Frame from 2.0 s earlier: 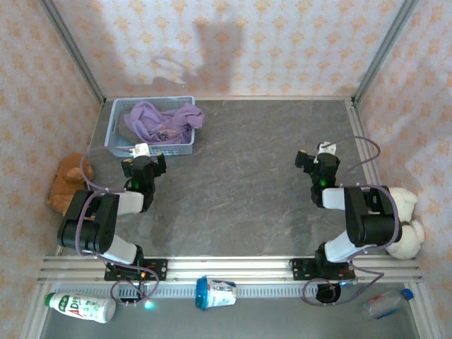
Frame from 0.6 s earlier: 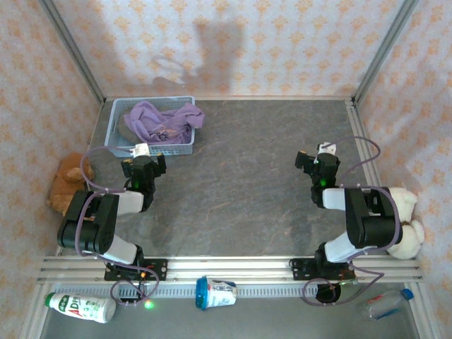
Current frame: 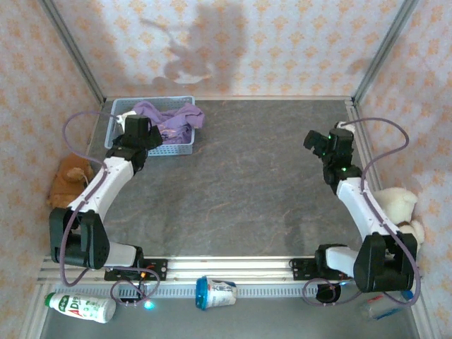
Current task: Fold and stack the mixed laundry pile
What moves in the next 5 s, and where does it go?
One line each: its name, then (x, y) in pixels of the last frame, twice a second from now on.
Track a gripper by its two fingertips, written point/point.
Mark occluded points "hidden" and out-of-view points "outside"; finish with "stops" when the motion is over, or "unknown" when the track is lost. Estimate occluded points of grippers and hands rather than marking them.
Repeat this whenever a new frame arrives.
purple t-shirt: (163, 123) (163, 123) (163, 123) (165, 124) (173, 122) (211, 97) (287, 169) (287, 169) (281, 173) (281, 172) (279, 165)
light blue plastic basket: (151, 126) (151, 126) (151, 126) (151, 126) (151, 126) (151, 126) (151, 126) (151, 126) (142, 124) stops
grey garment: (153, 126) (153, 126) (153, 126) (153, 126) (153, 126) (153, 126) (153, 126) (153, 126) (145, 123) stops
robot's left gripper: (125, 142)/(151, 133) (145, 156)/(169, 145) (148, 130)/(170, 119) (149, 131)/(159, 126) (159, 111)/(159, 111) (219, 76)/(219, 76) (247, 130)/(268, 124) (214, 148)/(233, 142) (179, 144)/(198, 136) (239, 170)/(256, 169) (249, 181)/(249, 181)
robot's right gripper: (314, 135)/(338, 146) (305, 145)/(325, 160) (279, 145)/(298, 160) (279, 132)/(297, 148) (286, 117)/(306, 133) (309, 123)/(329, 141) (322, 133)/(342, 150) (287, 168)/(306, 179) (258, 168)/(269, 173) (284, 168)/(298, 174) (290, 188)/(291, 188)

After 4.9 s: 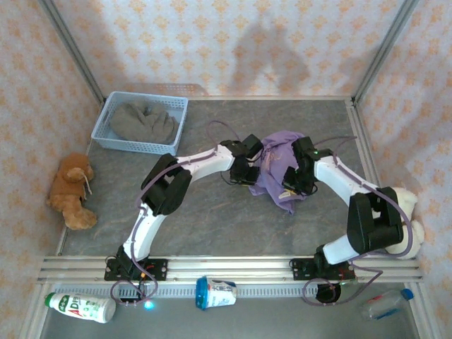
purple t-shirt: (281, 170) (272, 144) (251, 120) (256, 149) (260, 163) (261, 160) (259, 155) (256, 153) (257, 155) (260, 158) (263, 161)
robot's left gripper: (250, 183)/(251, 183) (225, 130)/(226, 130) (206, 118)/(210, 117) (195, 155)/(212, 150) (195, 162)/(208, 157) (204, 159)/(205, 159) (207, 118)/(207, 118) (195, 143)/(202, 142) (195, 149)/(212, 146) (189, 176)/(205, 173) (194, 166)/(207, 157)
robot's right gripper: (288, 189)/(290, 190) (311, 120)/(311, 120) (321, 109)/(321, 109) (296, 134)/(311, 143) (284, 182)/(298, 191) (286, 183)/(286, 183) (301, 115)/(301, 115) (312, 118)/(312, 118) (288, 130)/(300, 136) (300, 186)/(313, 194) (299, 194)/(310, 204)

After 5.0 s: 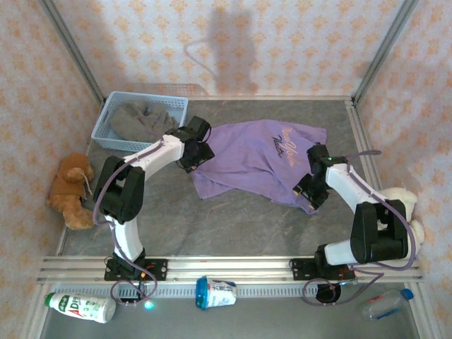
purple t-shirt: (263, 161) (263, 161) (262, 161) (259, 155) (262, 109) (264, 98) (267, 114) (272, 93) (275, 109) (278, 153) (278, 153)
robot's left gripper: (194, 166)/(208, 157) (196, 171)/(203, 166) (189, 174)/(199, 167) (202, 177)/(202, 176) (197, 70)/(197, 70) (185, 61)/(186, 61) (213, 85)/(213, 85) (199, 35)/(199, 35) (201, 129)/(202, 128) (199, 139)/(218, 127) (211, 141)/(228, 134)
robot's right gripper: (299, 194)/(310, 204) (301, 199)/(309, 207) (306, 200)/(306, 200) (306, 199)/(306, 200) (327, 72)/(327, 72) (337, 71)/(337, 71) (323, 87)/(323, 87) (347, 10)/(347, 10) (327, 130)/(328, 131) (315, 147)/(331, 161) (302, 146)/(313, 156)

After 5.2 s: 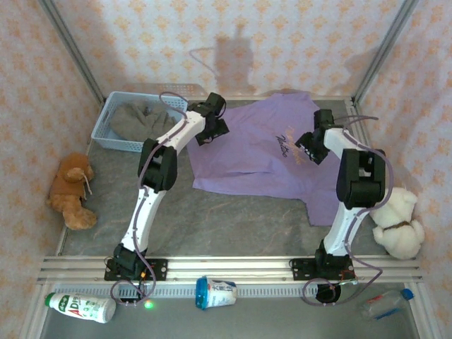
purple t-shirt: (278, 153) (278, 151) (278, 148) (278, 148) (278, 148) (273, 150) (269, 153) (268, 153) (260, 152) stops
robot's left gripper: (205, 140)/(221, 133) (210, 126)/(224, 116) (205, 124)/(222, 114) (183, 167)/(197, 162) (194, 170)/(197, 170) (192, 185)/(193, 185) (192, 163)/(203, 161) (205, 158)/(215, 156) (195, 149)/(206, 146) (193, 152)/(214, 145) (169, 173)/(191, 165)
robot's right gripper: (301, 147)/(313, 158) (311, 150)/(324, 162) (291, 140)/(305, 150) (288, 146)/(300, 155) (291, 144)/(299, 150) (297, 147)/(302, 151) (300, 145)/(308, 151) (311, 173)/(327, 185) (319, 201)/(332, 214) (316, 217)/(325, 230) (321, 218)/(321, 218)

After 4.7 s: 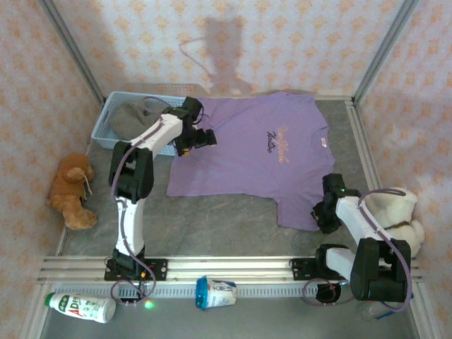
purple t-shirt: (257, 152) (258, 152) (259, 151) (258, 144) (256, 134) (254, 132) (253, 133) (254, 140) (252, 157) (248, 167) (248, 167)
robot's left gripper: (189, 152)/(211, 145) (164, 189)/(185, 182) (172, 194)/(177, 192) (179, 164)/(179, 164) (183, 137)/(183, 137) (175, 137)/(187, 131) (208, 148)/(217, 145) (206, 162)/(213, 159) (195, 191)/(212, 186) (190, 158)/(212, 148) (185, 164)/(206, 154)
robot's right gripper: (317, 220)/(322, 228) (326, 211)/(326, 211) (326, 212)/(327, 212) (330, 182)/(330, 182) (325, 135)/(325, 135) (312, 125)/(321, 134) (307, 157)/(311, 161) (320, 177)/(323, 181) (318, 192)/(326, 200) (292, 193)/(302, 201) (296, 189)/(296, 189)

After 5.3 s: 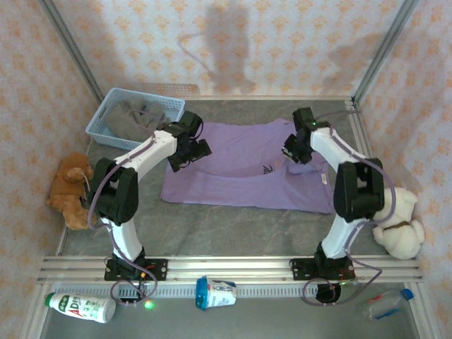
robot's left gripper: (182, 166)/(204, 155) (184, 177)/(200, 172) (180, 188)/(193, 186) (186, 176)/(204, 173) (264, 156)/(274, 156) (272, 162)/(281, 161) (277, 161)/(283, 160) (280, 161)/(280, 161) (270, 154)/(270, 154) (252, 157)/(265, 156) (216, 174)/(218, 174)
robot's right gripper: (289, 156)/(291, 158) (290, 161)/(301, 168) (307, 164)/(311, 167) (305, 152)/(310, 156) (311, 165)/(316, 169) (310, 178)/(314, 182) (308, 183)/(312, 186) (308, 183)/(312, 186) (308, 183)/(312, 186) (309, 175)/(315, 180) (286, 164)/(302, 175)

